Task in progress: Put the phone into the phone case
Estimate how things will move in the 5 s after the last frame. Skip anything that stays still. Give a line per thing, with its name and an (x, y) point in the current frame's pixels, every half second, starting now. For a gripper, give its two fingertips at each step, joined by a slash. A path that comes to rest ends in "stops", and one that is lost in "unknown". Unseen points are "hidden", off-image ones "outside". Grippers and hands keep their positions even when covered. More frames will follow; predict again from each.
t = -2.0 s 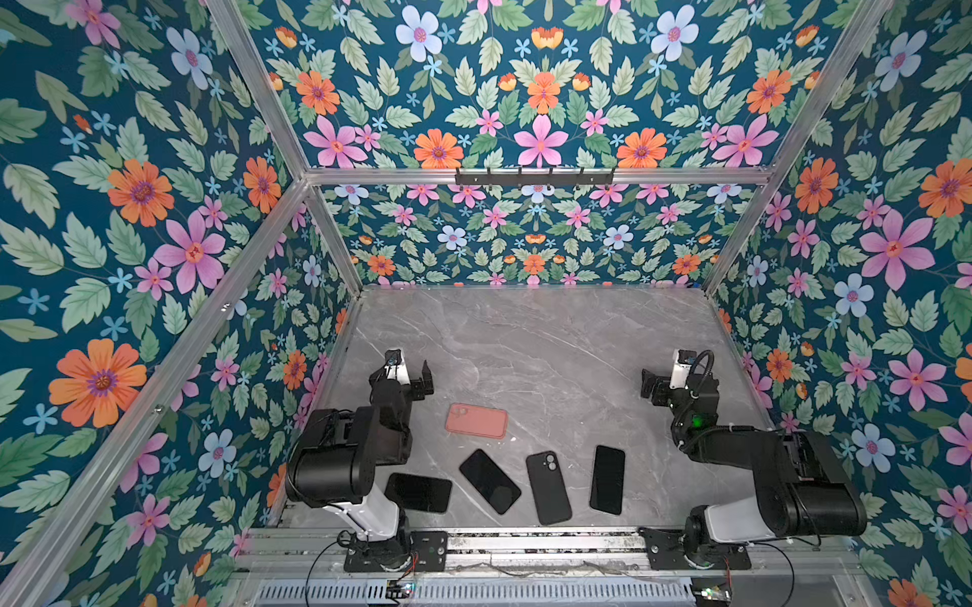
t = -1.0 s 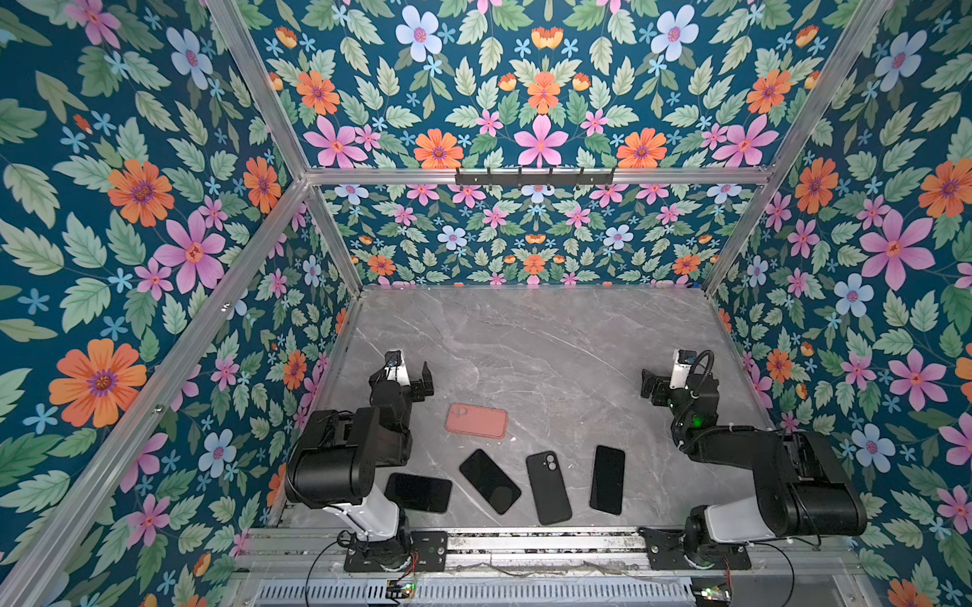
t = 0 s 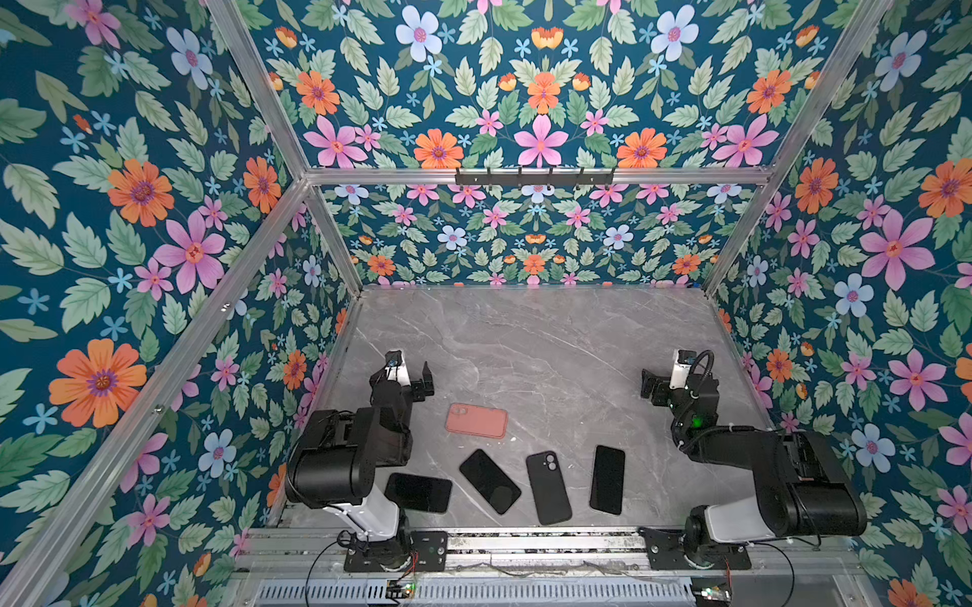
black phone case: (548, 487) (548, 487) (548, 487) (548, 487) (548, 487) (548, 487) (549, 483) (554, 463) (559, 423) (554, 404) (553, 404)
robot's left gripper: (386, 367)/(422, 364) (373, 348)/(411, 340) (432, 376)/(469, 371) (468, 414)/(500, 410) (471, 427)/(502, 423) (473, 428)/(504, 424) (477, 424)/(508, 420) (480, 423)/(511, 419) (489, 412)/(519, 408) (497, 407)/(527, 405) (500, 406)/(530, 404)
robot's right gripper: (644, 372)/(679, 374) (643, 350)/(681, 354) (607, 396)/(644, 401) (553, 450)/(573, 444) (547, 462)/(557, 459) (556, 461)/(560, 460) (555, 461)/(558, 460) (560, 453)/(560, 453) (566, 400)/(566, 400) (555, 381)/(560, 380) (565, 392)/(578, 390)

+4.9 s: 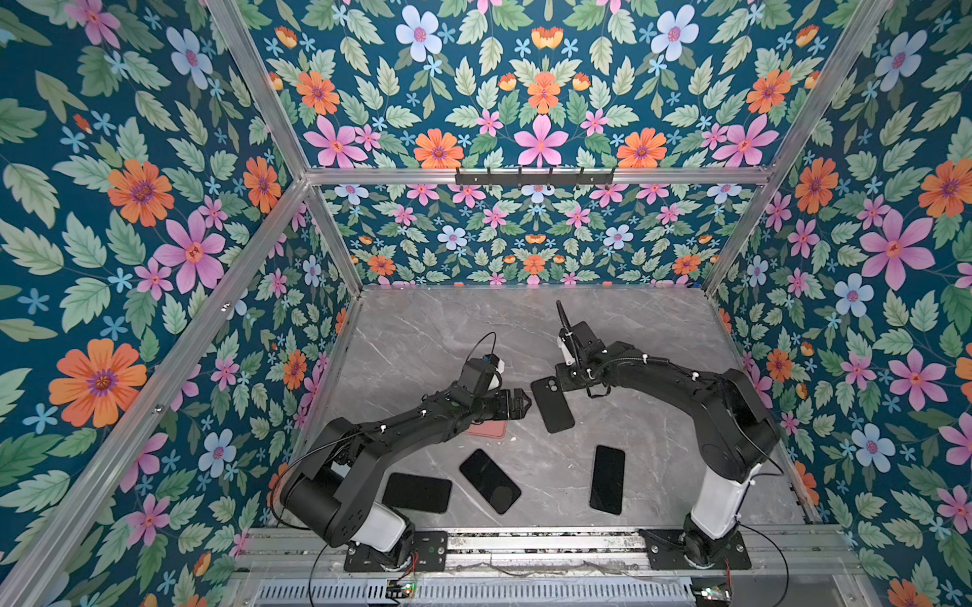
black smartphone: (607, 480) (607, 480) (607, 480) (607, 480) (607, 479) (604, 475) (592, 467) (581, 458) (574, 453) stops
robot's left gripper: (500, 405)/(530, 403) (505, 416)/(535, 417) (509, 420)/(540, 421) (509, 421)/(540, 421) (510, 421)/(541, 421) (515, 421)/(545, 421) (519, 417)/(548, 417) (533, 425)/(553, 424) (544, 432)/(557, 429) stops
robot's right gripper: (558, 381)/(569, 379) (598, 455)/(622, 455) (598, 477)/(630, 484) (592, 478)/(627, 487) (591, 484)/(623, 490) (590, 483)/(618, 486) (579, 474)/(606, 472) (567, 466)/(590, 461) (561, 463)/(584, 458) stops

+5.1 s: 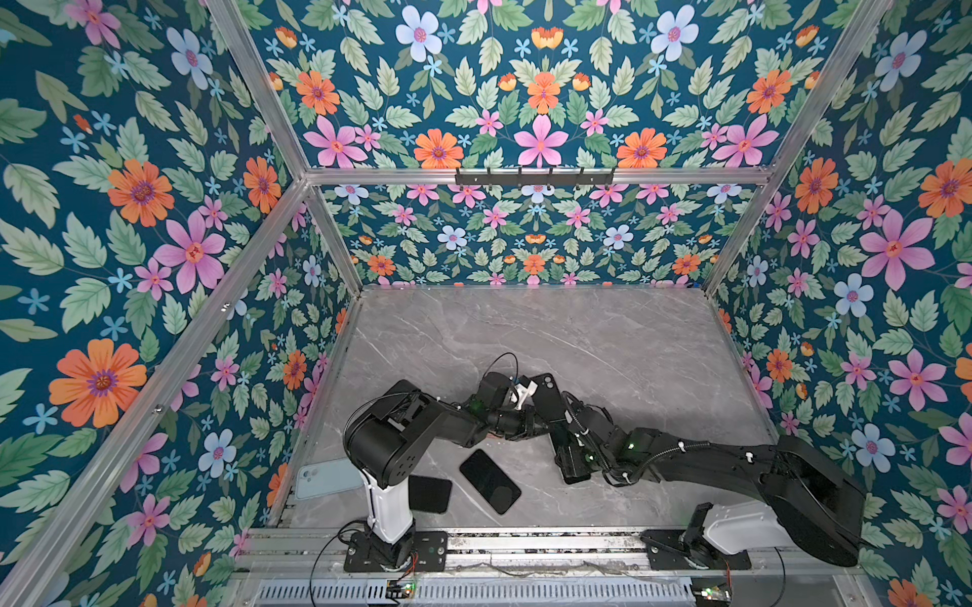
black smartphone: (571, 451) (573, 454) (569, 448) (567, 430) (566, 407) (569, 387) (571, 372) (573, 368) (574, 365) (577, 371) (581, 379)
robot's left gripper: (551, 429)/(553, 428) (554, 428)/(555, 427) (554, 423)/(555, 423) (552, 407)/(553, 407) (544, 384)/(544, 384) (542, 367)/(542, 366) (544, 358)/(544, 357) (545, 353)/(545, 352) (546, 356)/(546, 355) (544, 368)/(544, 362) (536, 369)/(542, 363)
robot's right gripper: (557, 461)/(580, 455) (558, 462)/(585, 454) (566, 452)/(594, 444) (573, 439)/(600, 436) (580, 422)/(598, 433) (589, 402)/(595, 416) (587, 388)/(589, 396) (586, 374)/(587, 380) (589, 374)/(589, 376) (590, 380)/(590, 381) (595, 388)/(596, 389)

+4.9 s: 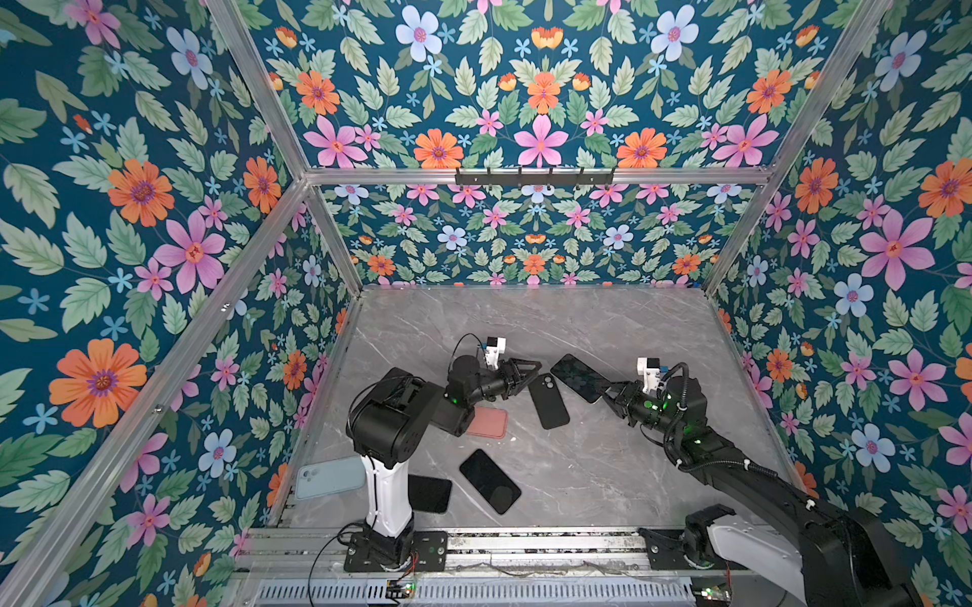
black smartphone: (580, 378) (583, 383) (586, 390) (588, 395) (588, 396) (588, 396) (584, 397) (576, 399) (568, 395) (560, 394) (555, 395)
robot's left gripper: (536, 370)/(540, 364) (523, 359)/(539, 357) (523, 363)/(542, 369) (534, 366)/(549, 373) (532, 372)/(542, 377) (531, 376)/(533, 377) (520, 390)/(522, 390) (518, 392)/(525, 393) (512, 383)/(527, 381) stops
robot's right gripper: (595, 385)/(595, 386) (593, 388)/(594, 389) (602, 392)/(603, 393) (602, 396)/(603, 397) (602, 395)/(603, 396) (602, 398)/(603, 399) (600, 400)/(601, 401) (593, 400)/(594, 401) (584, 394)/(585, 395) (576, 393)/(577, 394) (573, 393)/(573, 394)

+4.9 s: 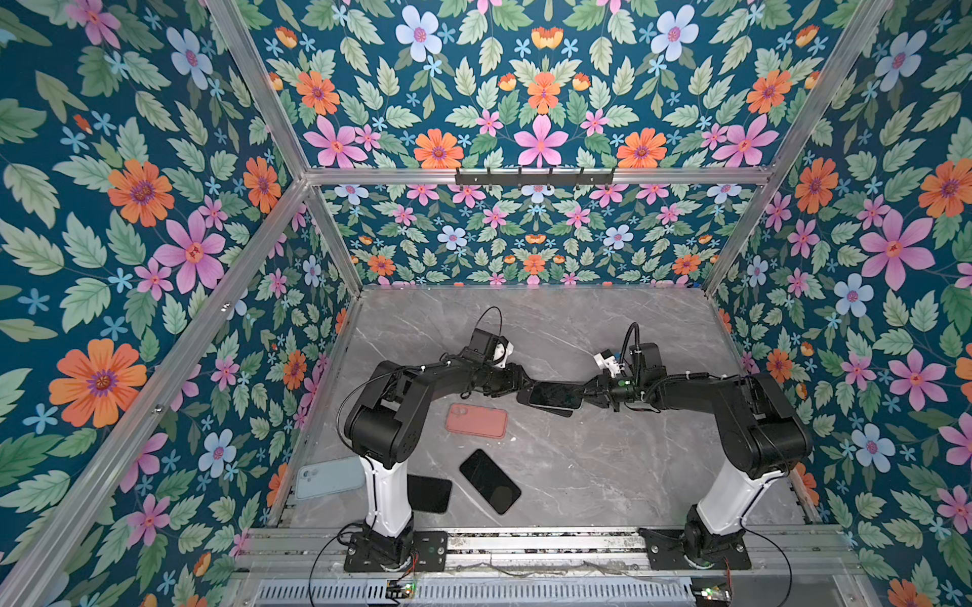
robot's right gripper: (573, 393)/(574, 394) (571, 393)/(571, 394) (568, 393)/(569, 394) (565, 393)/(566, 394) (566, 398)/(569, 402) (570, 397)/(577, 403) (573, 398)/(584, 405) (576, 397)/(590, 403) (580, 413)/(590, 416) (579, 416)/(585, 417) (579, 418)/(582, 419)

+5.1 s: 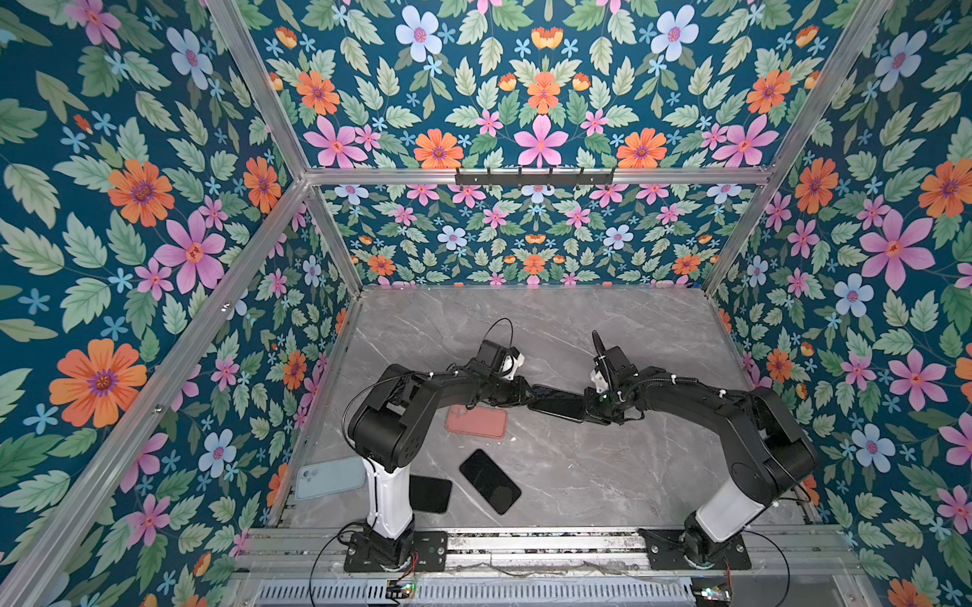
robot's left gripper: (530, 400)/(538, 399) (523, 399)/(537, 397) (524, 413)/(541, 410) (534, 416)/(550, 412) (545, 405)/(555, 403) (538, 412)/(549, 408) (543, 422)/(553, 418) (547, 426)/(553, 424) stops
robot's right gripper: (579, 419)/(581, 420) (575, 413)/(584, 416) (570, 389)/(591, 392) (564, 395)/(579, 397) (563, 414)/(576, 416) (569, 417)/(583, 423) stops

